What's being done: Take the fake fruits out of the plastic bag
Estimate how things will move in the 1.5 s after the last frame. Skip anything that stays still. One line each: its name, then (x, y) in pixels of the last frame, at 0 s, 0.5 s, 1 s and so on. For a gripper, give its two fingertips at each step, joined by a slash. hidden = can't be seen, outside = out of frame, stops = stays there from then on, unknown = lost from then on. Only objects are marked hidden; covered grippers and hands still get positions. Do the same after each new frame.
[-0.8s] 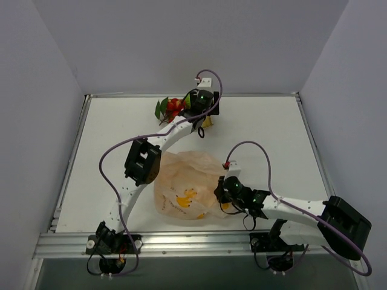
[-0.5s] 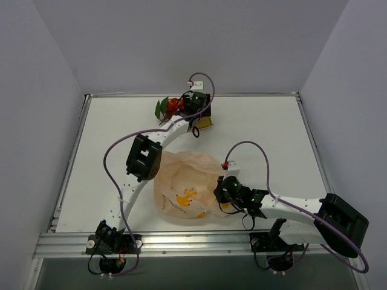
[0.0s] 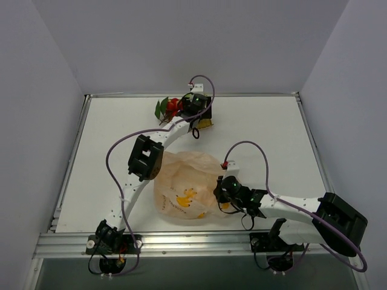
robot's left gripper: (194, 112)/(208, 111) (195, 97)/(214, 96) (183, 85)/(206, 87) (57, 146)/(80, 142)
robot's right gripper: (214, 192)/(214, 192) (215, 186)/(217, 186) (213, 165)/(234, 165) (295, 139)/(312, 149)

